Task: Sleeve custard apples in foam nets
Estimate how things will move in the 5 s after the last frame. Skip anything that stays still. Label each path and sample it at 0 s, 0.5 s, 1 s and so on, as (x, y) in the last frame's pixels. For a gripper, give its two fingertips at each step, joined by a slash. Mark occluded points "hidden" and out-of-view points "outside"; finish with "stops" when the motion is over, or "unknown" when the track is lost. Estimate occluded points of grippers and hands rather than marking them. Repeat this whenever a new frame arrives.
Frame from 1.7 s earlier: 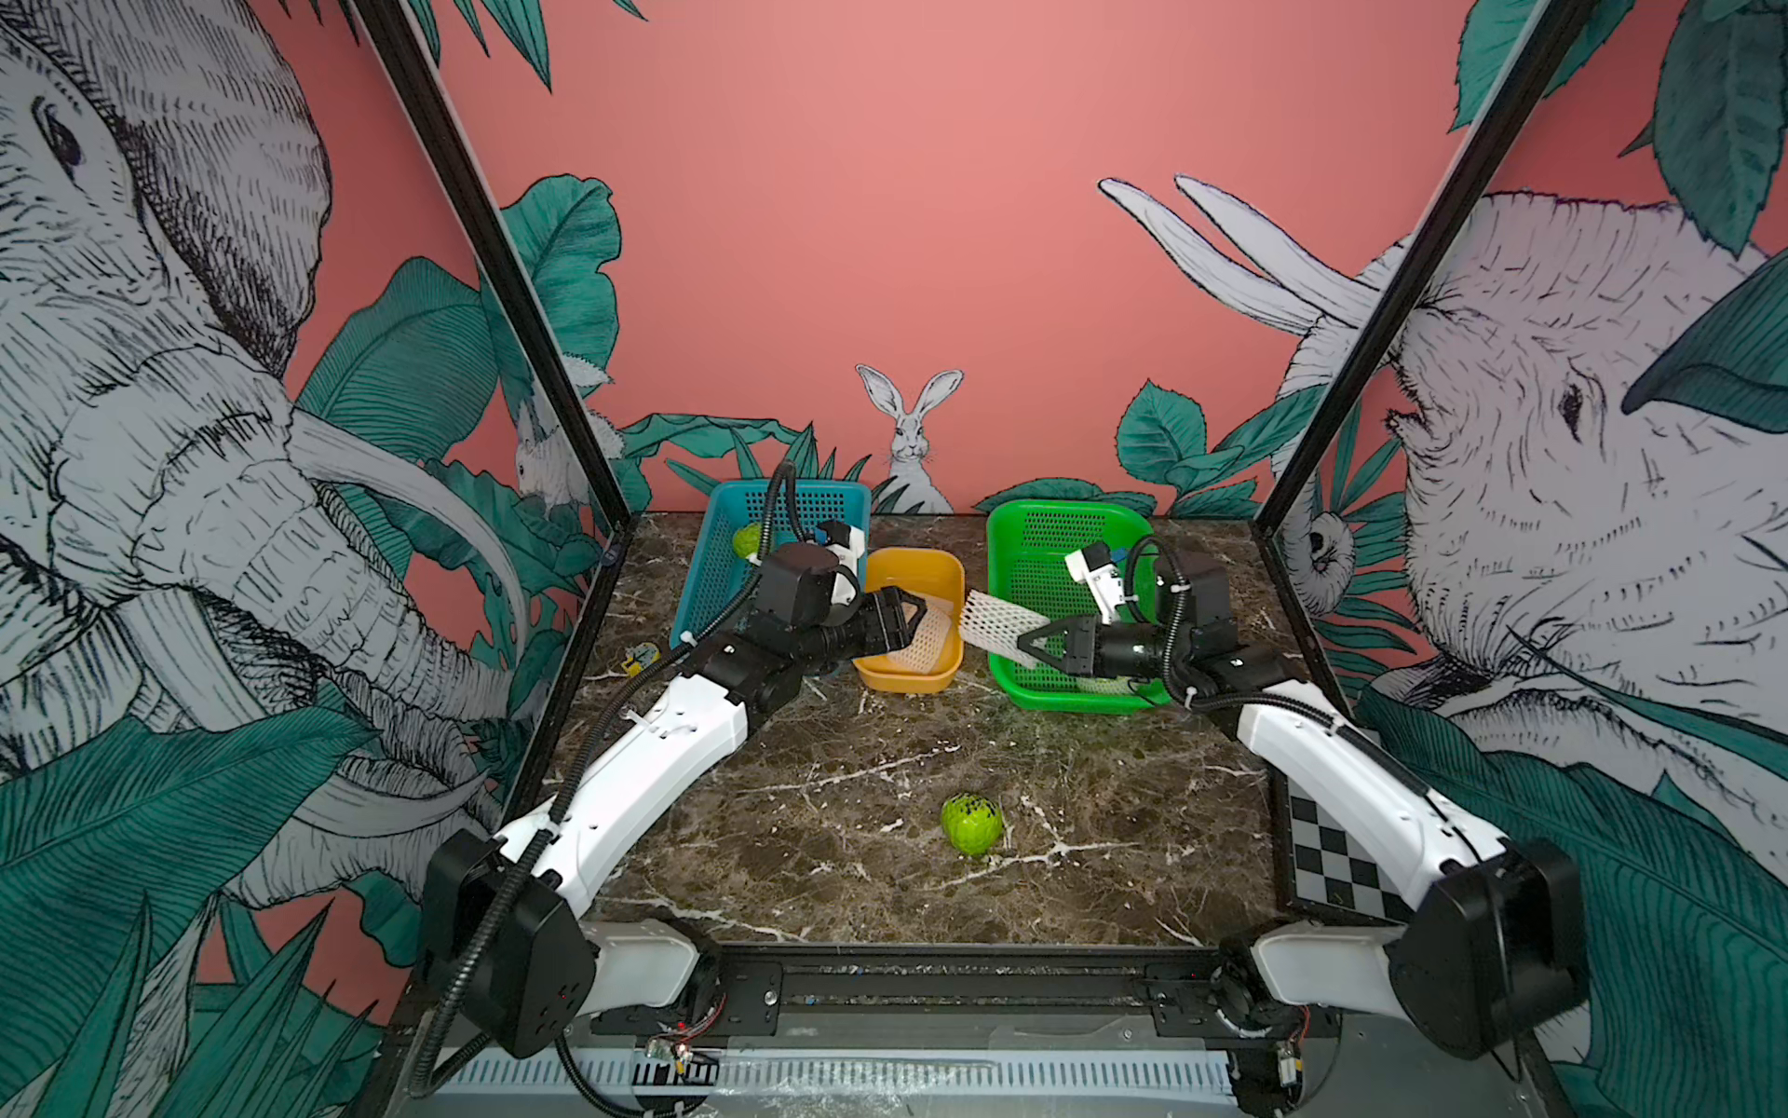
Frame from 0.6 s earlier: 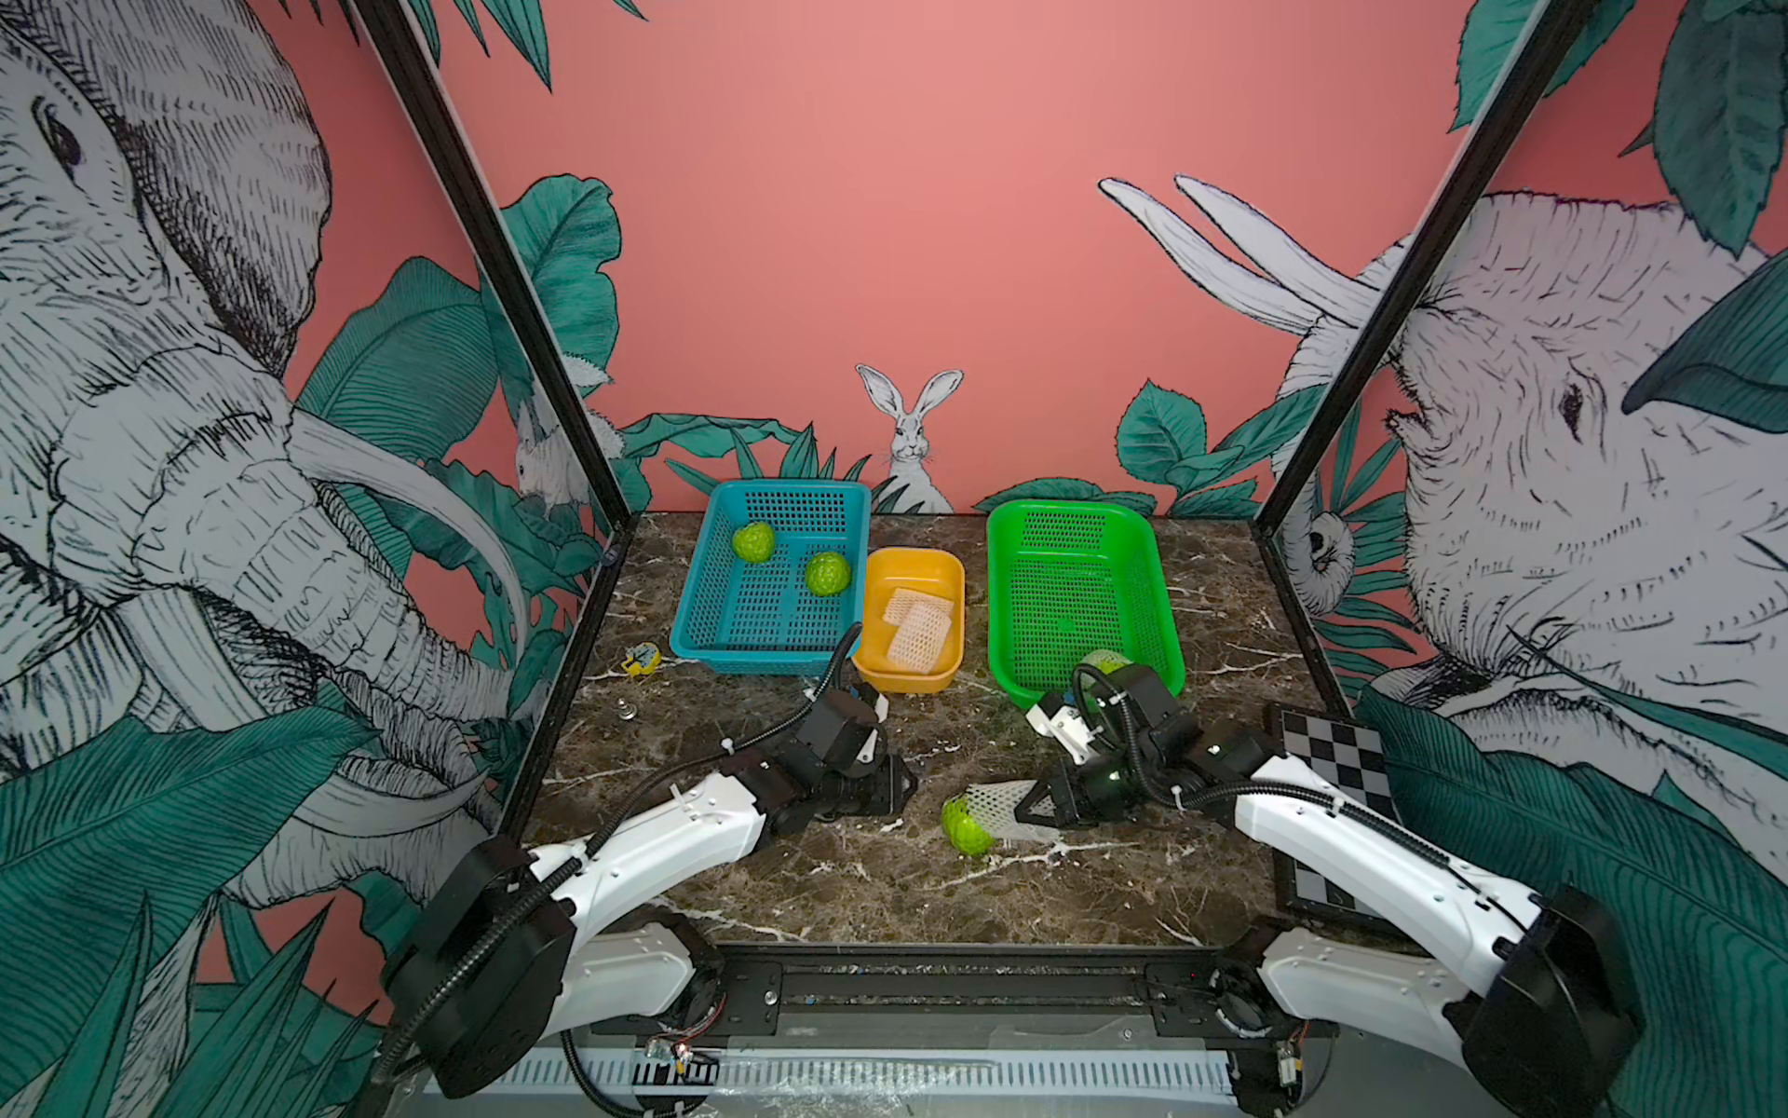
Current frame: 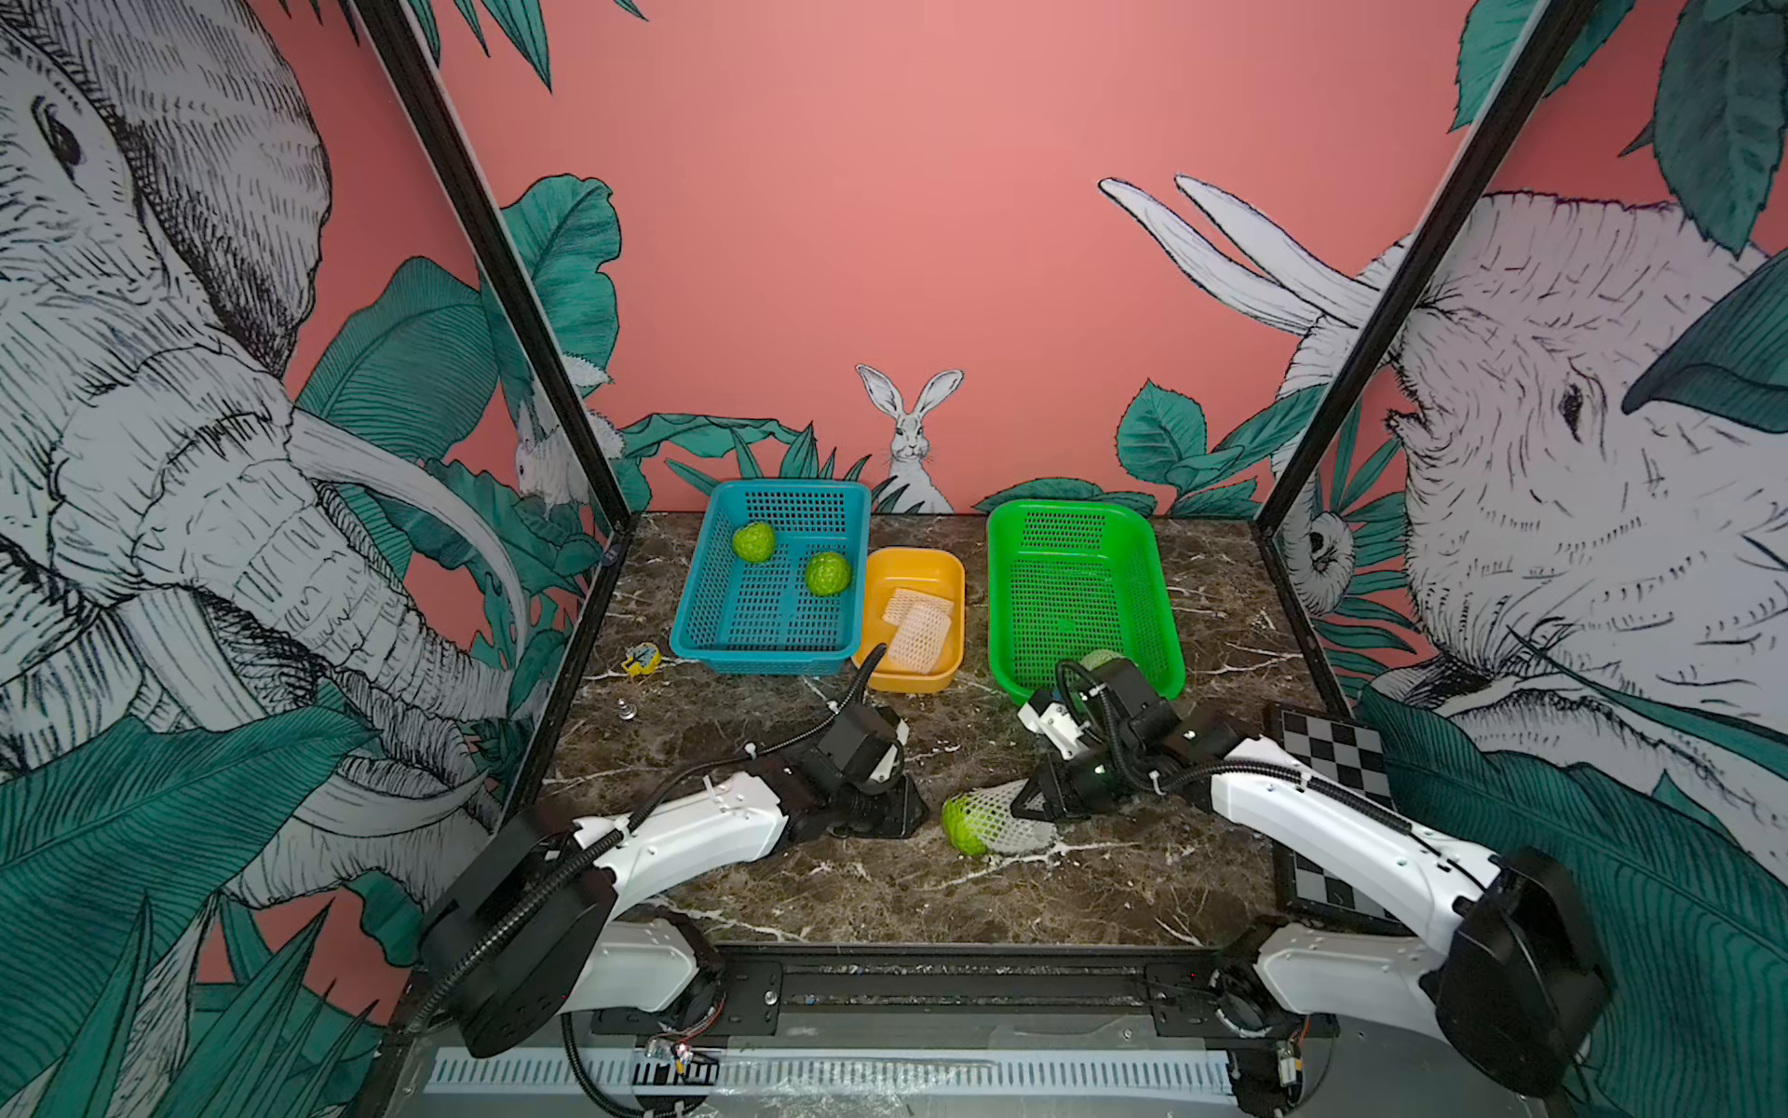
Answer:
green custard apple: (969, 825) (969, 825) (971, 821) (966, 802) (950, 779) (947, 772) (936, 771) (930, 770) stops
white foam net: (1009, 816) (1005, 814) (998, 815) (982, 804) (962, 779) (956, 770) (941, 769) (931, 767) (923, 746) stops
left gripper: (928, 808)/(919, 827) (936, 814)/(927, 833) (942, 814)/(934, 834) (944, 811)/(936, 831) (931, 804)/(923, 826) (903, 760)/(895, 782) (889, 742)/(883, 766) (897, 719)/(890, 748) (917, 725)/(907, 757) (902, 722)/(894, 750) (889, 712)/(883, 737)
right gripper: (1011, 805)/(1017, 813) (1001, 803)/(1009, 811) (999, 800)/(1007, 809) (985, 795)/(994, 804) (963, 767)/(971, 775) (958, 749)/(967, 760) (940, 746)/(950, 757) (944, 743)/(955, 759) (949, 741)/(960, 758) (926, 713)/(937, 731) (911, 696)/(923, 716)

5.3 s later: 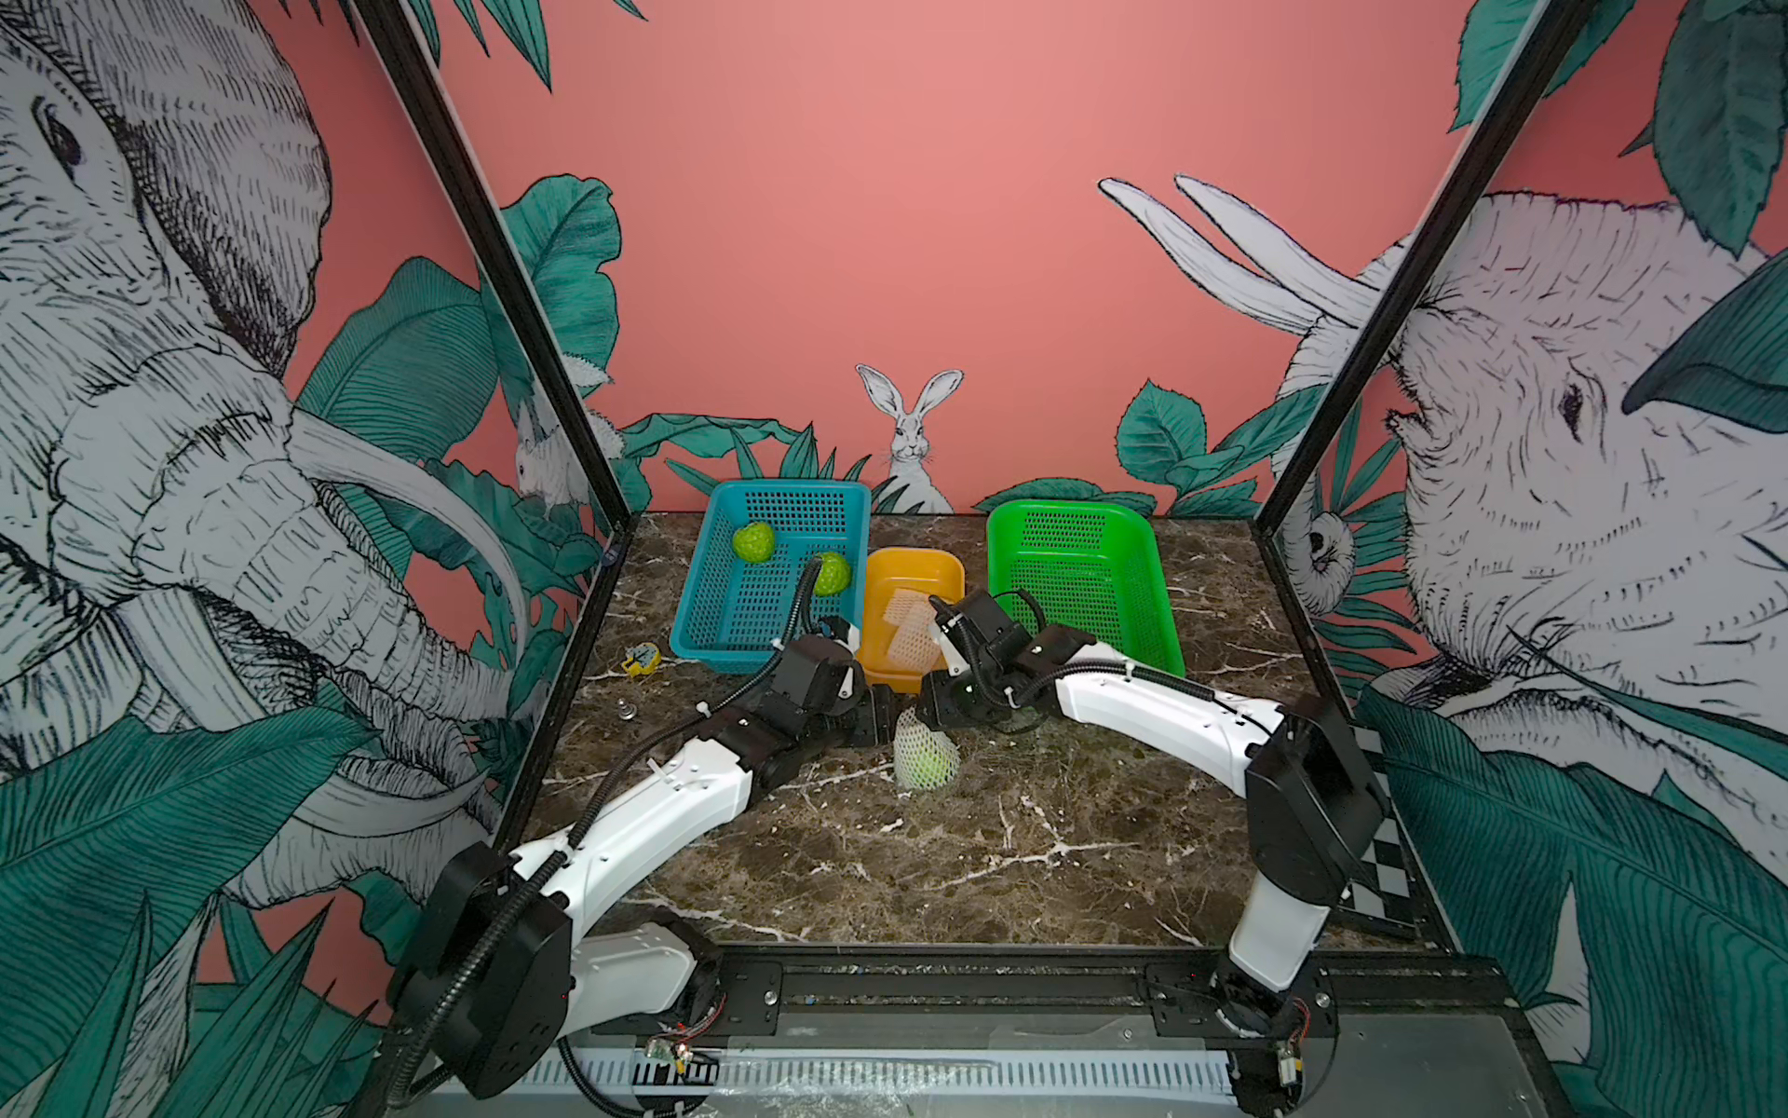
green custard apple: (928, 760) (935, 786) (948, 807) (949, 814) stops
white foam net: (925, 752) (935, 773) (949, 791) (952, 799) (954, 805) (949, 805) (949, 810) (948, 812) (945, 809) (948, 813) (950, 825)
left gripper: (894, 710)/(888, 735) (907, 715)/(902, 740) (921, 719)/(912, 744) (938, 734)/(928, 759) (953, 747)/(942, 773) (953, 753)/(942, 779) (959, 761)/(946, 789) (962, 767)/(948, 795) (948, 773)/(936, 799) (933, 784)/(924, 807) (933, 794)/(922, 819)
right gripper: (916, 704)/(928, 724) (940, 731)/(948, 748) (947, 740)/(958, 757) (959, 761)/(970, 776) (967, 779)/(978, 793) (959, 785)/(971, 799) (963, 788)/(974, 802) (961, 790)/(972, 804) (960, 787)/(971, 802) (969, 789)/(980, 808) (975, 799)/(986, 822)

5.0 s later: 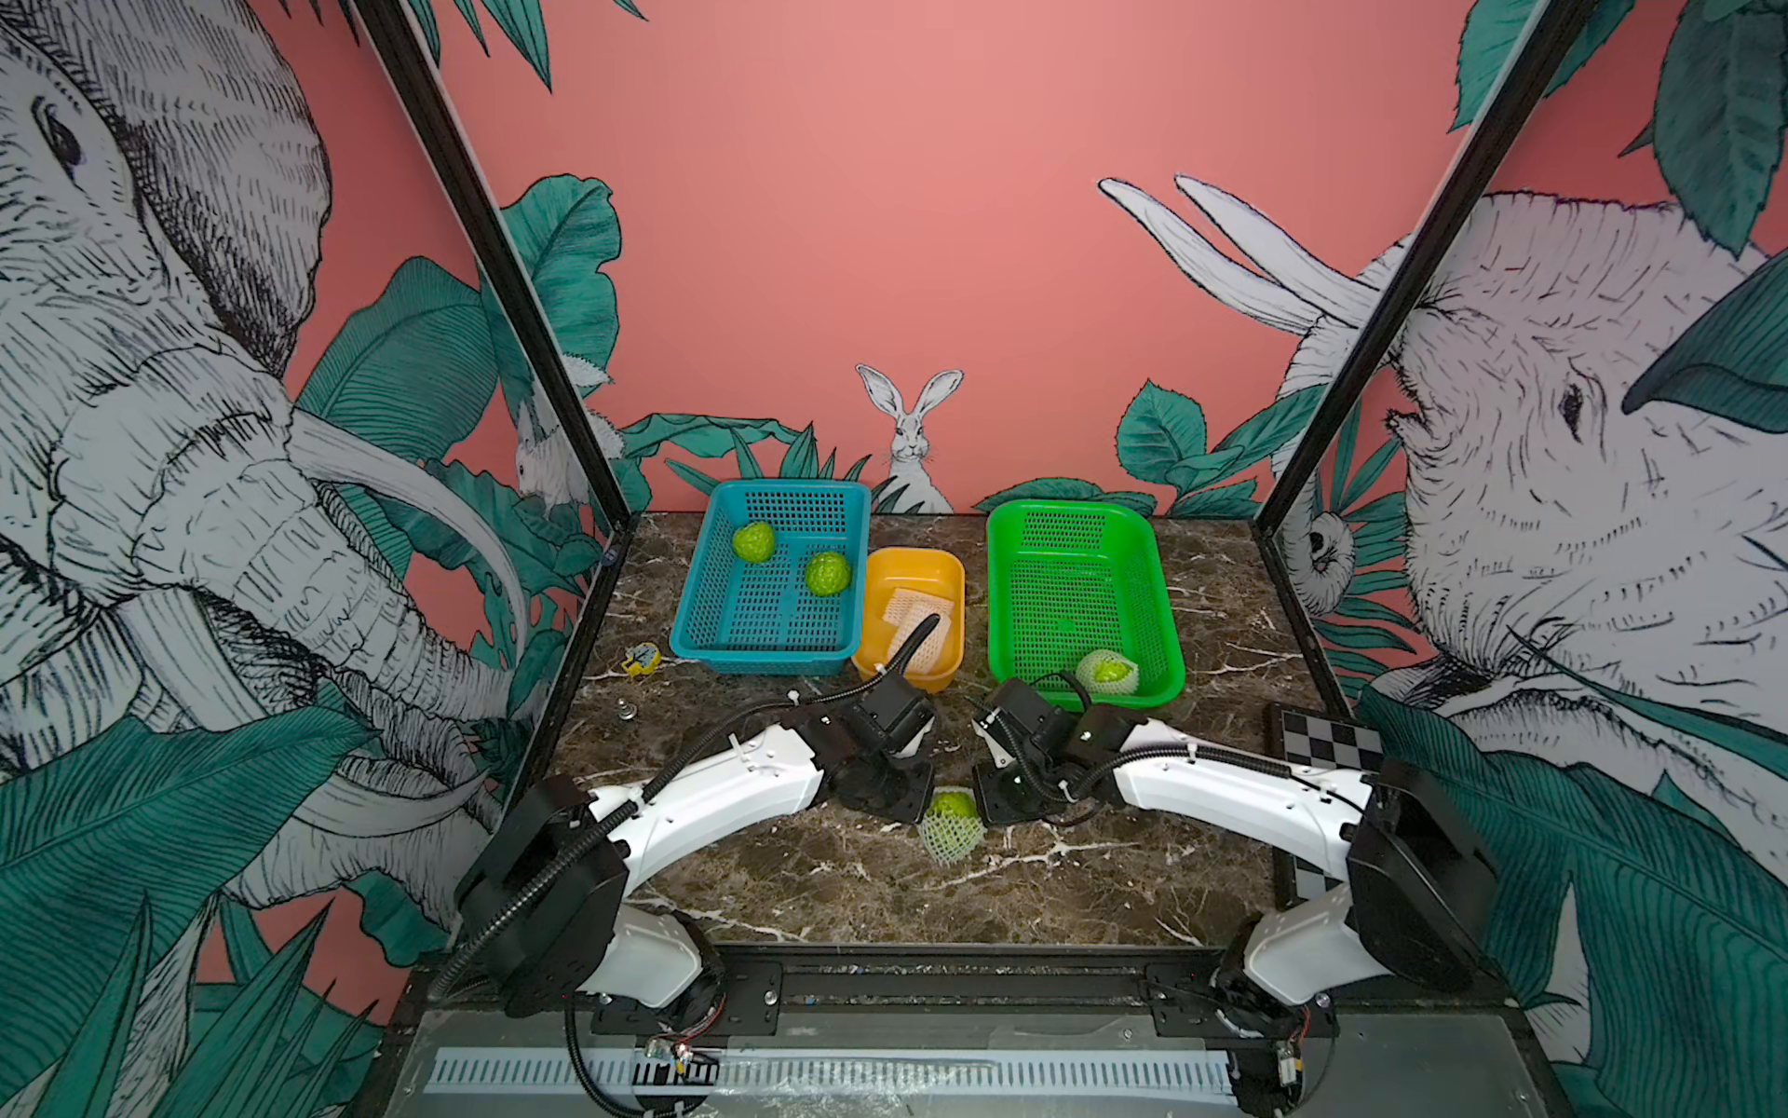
green custard apple: (950, 822) (950, 822) (947, 819) (944, 830) (943, 832) (940, 831) (938, 829) (934, 821) (946, 773) (980, 604) (1000, 531)
white foam net: (950, 825) (950, 825) (947, 825) (942, 834) (941, 835) (940, 834) (938, 832) (934, 824) (946, 775) (980, 604) (1003, 531)
left gripper: (933, 794)/(922, 819) (933, 794)/(922, 819) (930, 797)/(919, 822) (932, 797)/(921, 820) (925, 769)/(915, 796) (914, 735)/(906, 767) (905, 707)/(900, 743) (904, 704)/(898, 743) (898, 696)/(893, 735) (889, 668)/(889, 710) (899, 670)/(893, 714)
right gripper: (975, 799)/(986, 822) (975, 799)/(986, 822) (966, 797)/(977, 822) (955, 797)/(969, 815) (940, 803)/(955, 828) (924, 810)/(941, 846) (910, 815)/(929, 860) (906, 807)/(925, 854) (919, 762)/(932, 800) (958, 604)/(969, 623) (979, 534)/(987, 549)

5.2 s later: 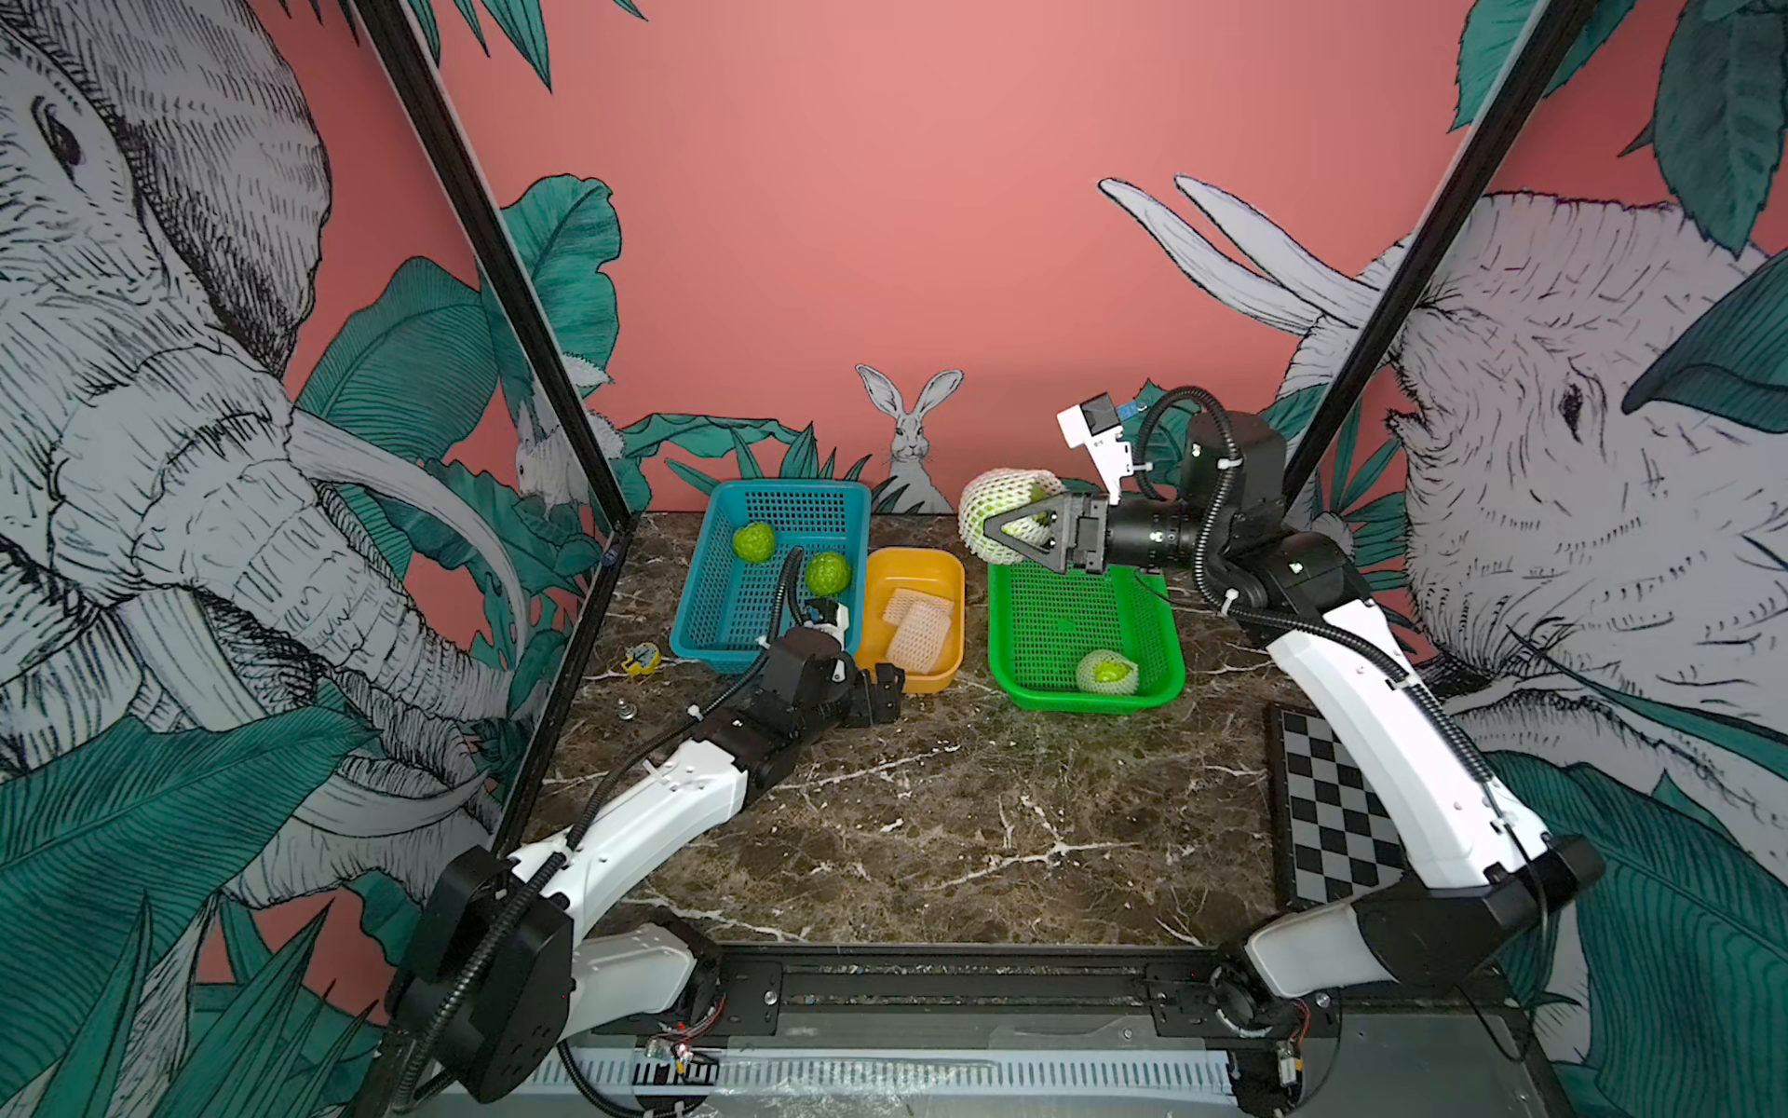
green custard apple: (1006, 514) (1011, 514) (1058, 572) (1096, 608) (1094, 618) stops
white foam net: (1009, 514) (1014, 514) (1060, 572) (1096, 608) stops
green custard apple: (827, 573) (827, 573) (827, 573) (827, 573) (827, 573) (827, 573) (827, 573) (827, 573) hidden hidden (830, 525)
left gripper: (902, 674)/(894, 718) (897, 674)/(891, 718) (893, 674)/(889, 717) (887, 675)/(885, 719) (877, 681)/(876, 723) (852, 624)/(850, 661) (843, 563)/(838, 595) (845, 542)/(844, 573) (841, 551)/(844, 582) (841, 538)/(842, 570) (841, 524)/(841, 557)
right gripper: (983, 520)/(992, 534) (986, 517)/(995, 534) (1032, 559)/(1035, 590) (1068, 584)/(1068, 623) (1066, 595)/(1066, 634) (1067, 596)/(1067, 635) (1097, 556)/(1095, 593) (1123, 551)/(1123, 590) (1123, 596)/(1120, 635) stops

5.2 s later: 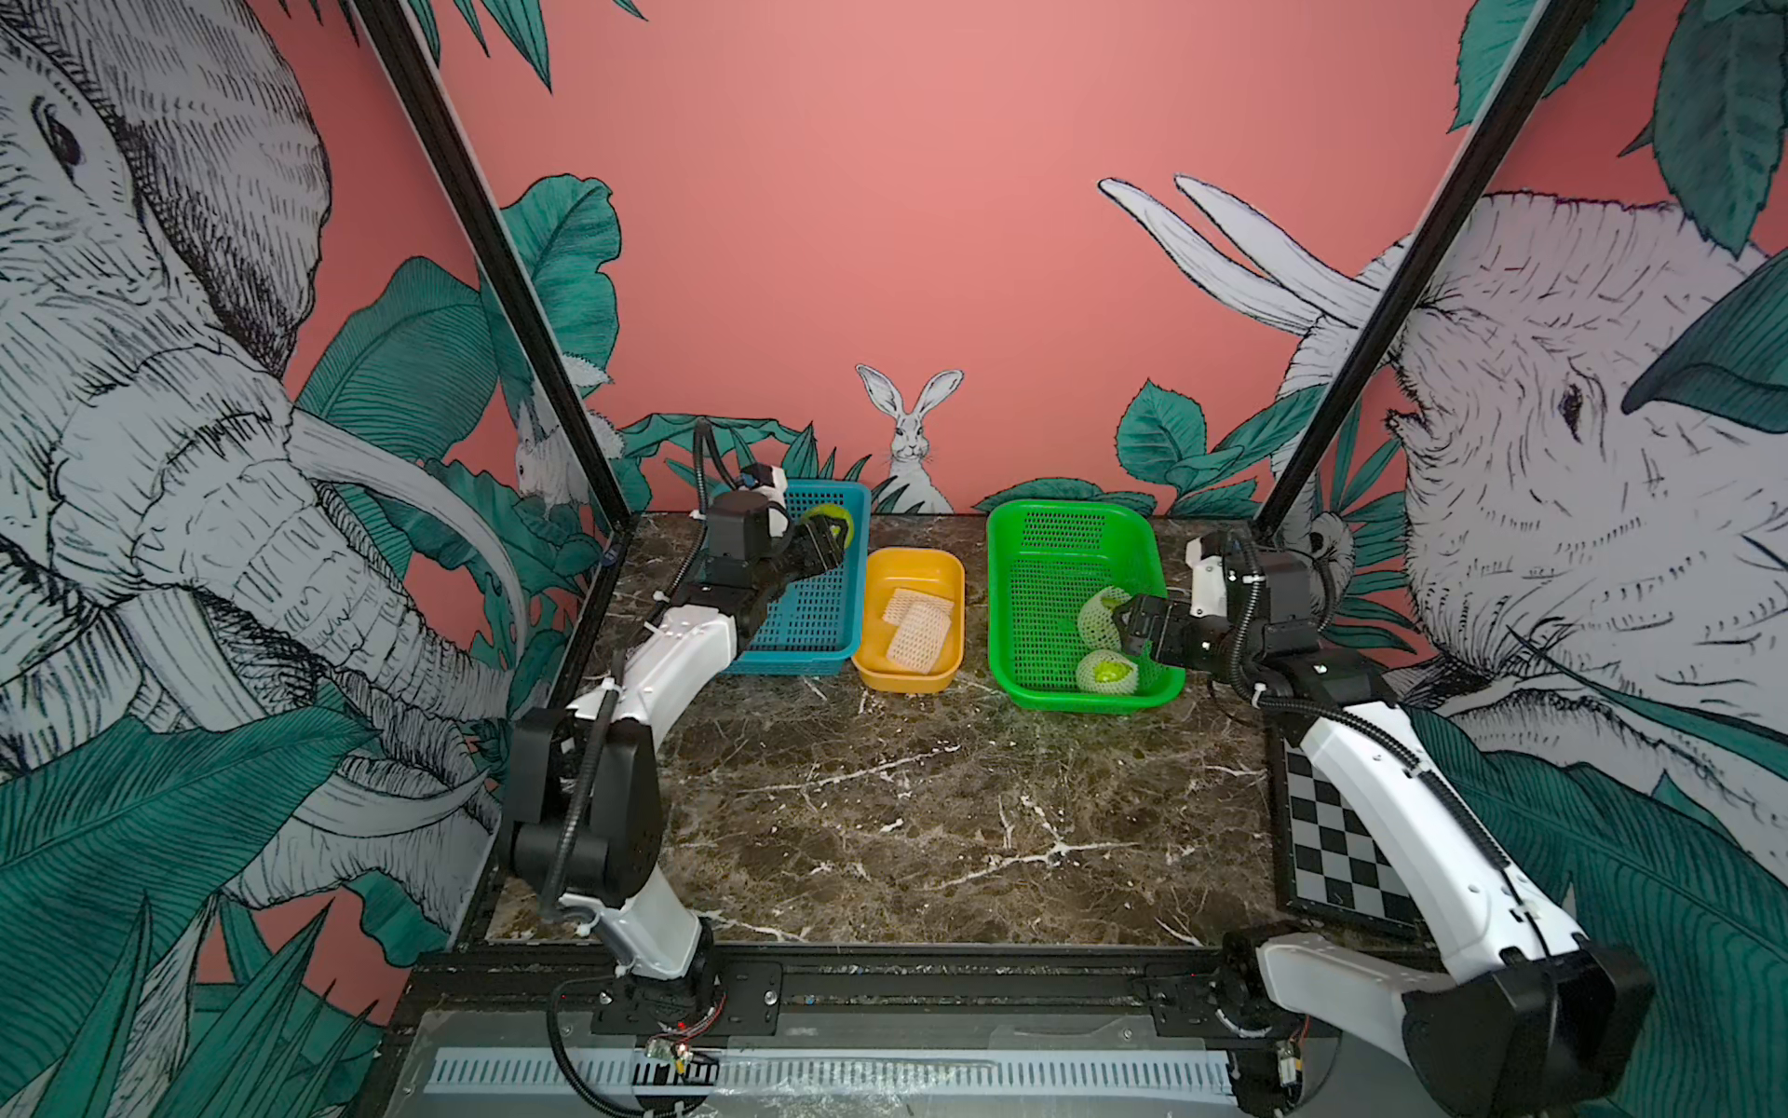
green custard apple: (830, 525) hidden hidden hidden (950, 780) stops
left gripper: (841, 520)/(841, 553) (906, 607)/(893, 641) (941, 685)/(925, 720) (977, 762)/(958, 798) (972, 684)/(956, 725) (940, 610)/(931, 649) (949, 615)/(935, 653) (941, 612)/(928, 649) (940, 615)/(928, 650) (939, 617)/(928, 651) (937, 607)/(931, 629)
right gripper: (1117, 607)/(1120, 643) (1109, 618)/(1116, 655) (1105, 621)/(1114, 659) (1102, 625)/(1112, 664) (1103, 626)/(1114, 667) (1106, 633)/(1117, 674) (1102, 640)/(1114, 679) (1095, 637)/(1109, 677) (1091, 638)/(1105, 678) (1088, 640)/(1102, 679) (1063, 652)/(1079, 694)

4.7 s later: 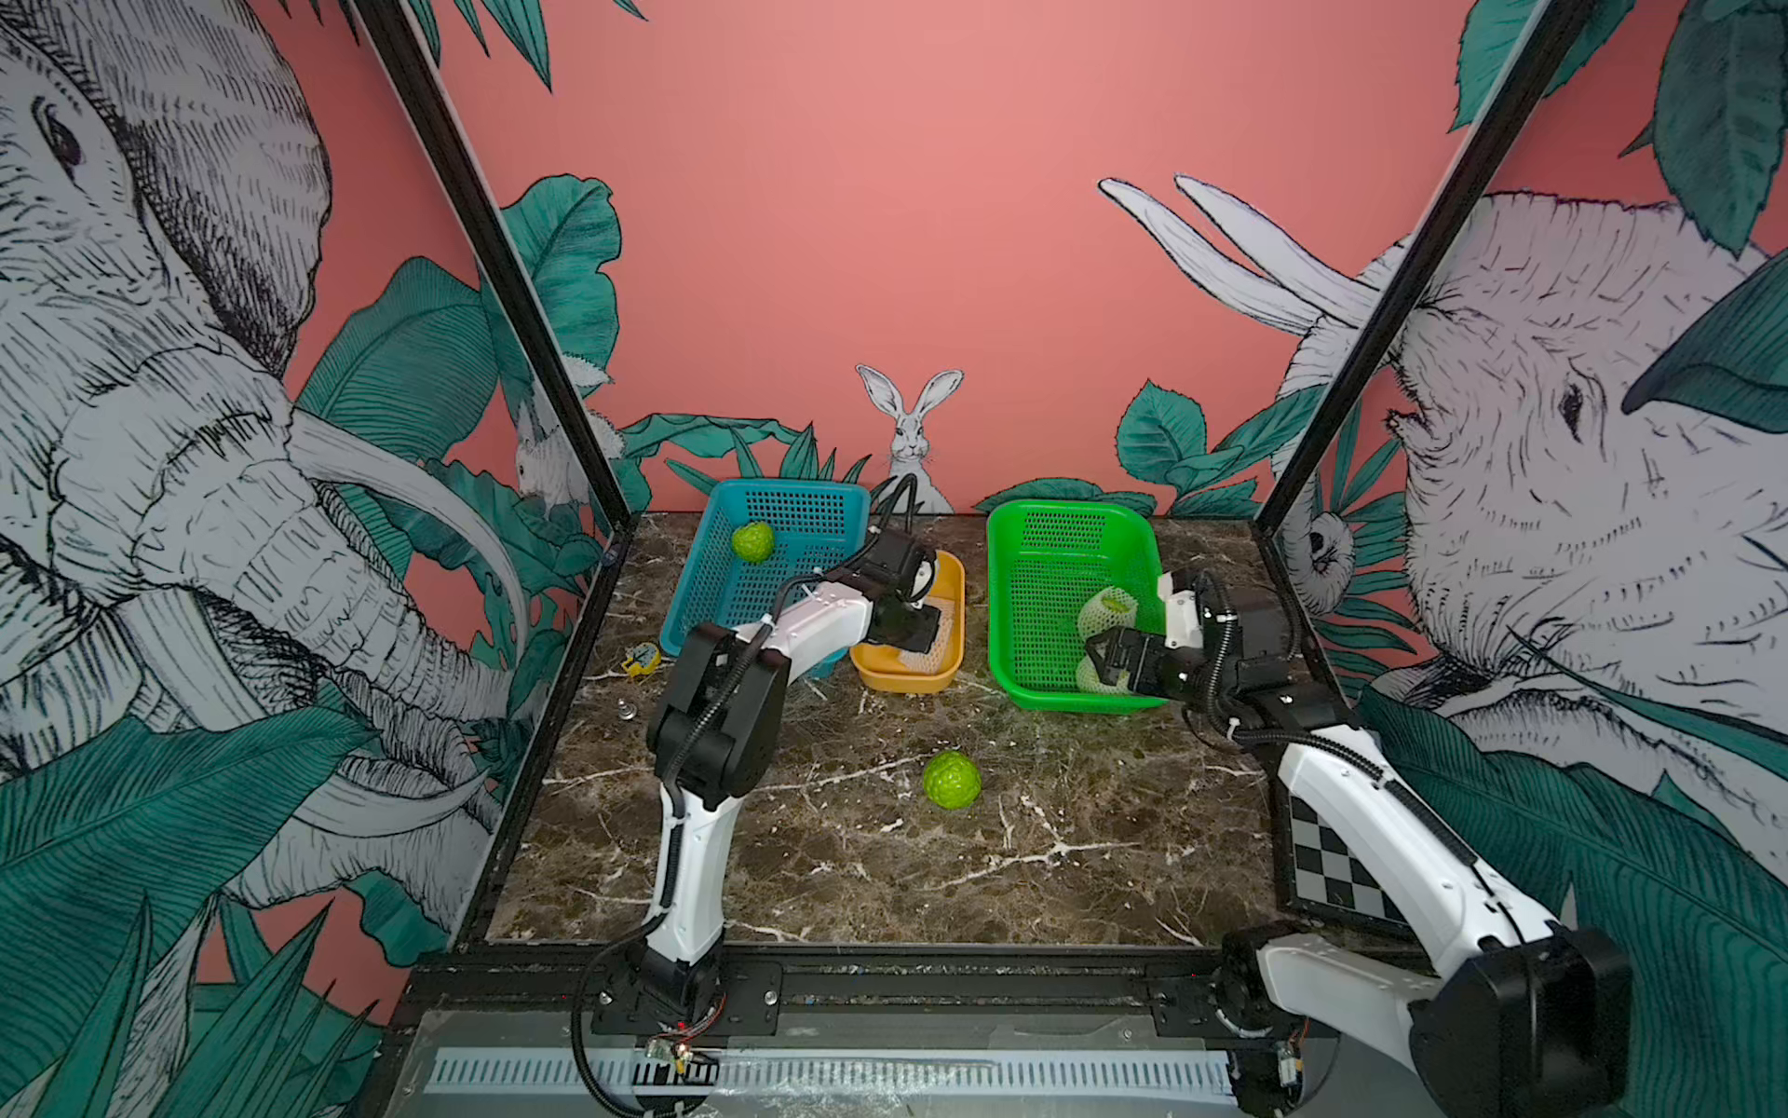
white foam net: (925, 637) (931, 613) (954, 630) (964, 651) (964, 651) (966, 665) (977, 664) (989, 658) stops
left gripper: (939, 618)/(928, 651) (941, 598)/(935, 618) (958, 615)/(950, 631) (964, 640)/(956, 654) (969, 640)/(961, 654) (967, 626)/(959, 642) (980, 636)/(966, 659) (997, 651)/(976, 683) (983, 656)/(961, 695) (972, 657)/(950, 699) (969, 657)/(947, 699)
right gripper: (1087, 640)/(1101, 679) (1031, 672)/(1053, 714) (989, 702)/(1014, 739) (981, 702)/(1000, 729) (983, 699)/(1006, 729) (995, 694)/(1010, 734) (1003, 683)/(1014, 721) (1010, 671)/(1016, 702) (1017, 666)/(1022, 693) (1021, 664)/(1027, 685) (1023, 662)/(1028, 679)

